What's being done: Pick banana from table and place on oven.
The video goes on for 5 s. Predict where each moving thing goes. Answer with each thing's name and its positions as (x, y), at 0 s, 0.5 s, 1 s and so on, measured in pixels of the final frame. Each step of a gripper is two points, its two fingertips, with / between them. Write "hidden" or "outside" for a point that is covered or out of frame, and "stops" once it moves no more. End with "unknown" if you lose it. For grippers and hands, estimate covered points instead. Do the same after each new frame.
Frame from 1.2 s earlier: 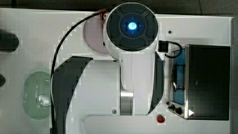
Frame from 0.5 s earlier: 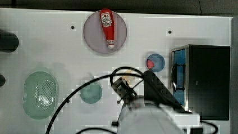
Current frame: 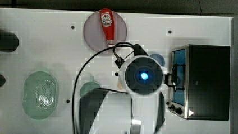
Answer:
peeled yellow toy banana: (126, 79) (126, 79) hidden hidden (126, 77) (128, 75) (147, 73) (188, 75) (206, 90) hidden hidden
gripper: (137, 84)/(123, 67) (137, 85)/(127, 72) (132, 86)/(123, 74) (127, 85)/(120, 77) (126, 80)/(122, 75) (129, 82)/(124, 76) (141, 81)/(134, 73) (196, 83)/(190, 74) (216, 96)/(209, 89) (223, 92)/(209, 83) (226, 88)/(206, 76)

